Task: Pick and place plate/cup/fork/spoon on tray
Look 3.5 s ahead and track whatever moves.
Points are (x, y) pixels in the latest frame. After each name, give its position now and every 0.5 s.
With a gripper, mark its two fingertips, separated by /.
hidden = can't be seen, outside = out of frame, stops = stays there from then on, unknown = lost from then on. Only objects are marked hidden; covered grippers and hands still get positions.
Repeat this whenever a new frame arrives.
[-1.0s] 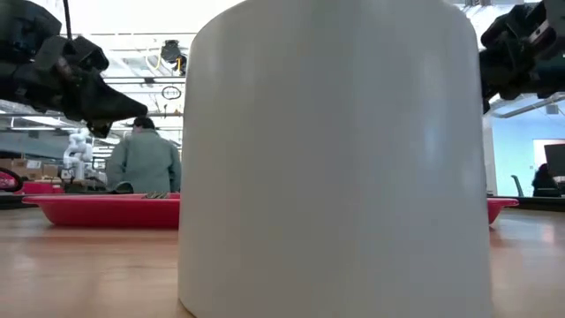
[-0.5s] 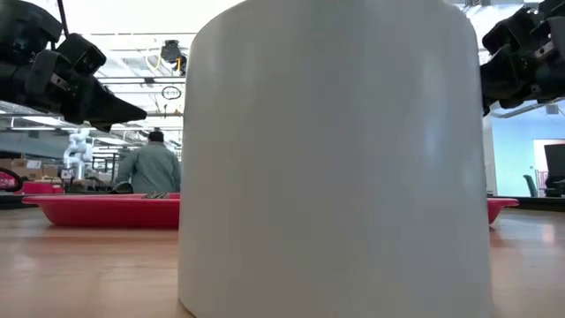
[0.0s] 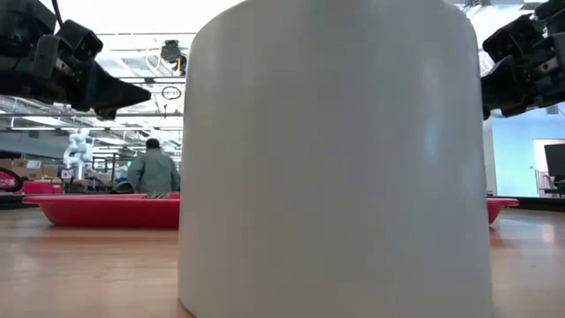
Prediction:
robot's right gripper: (438, 119)/(432, 122) (428, 84)/(424, 89) (430, 77)/(426, 83) stops

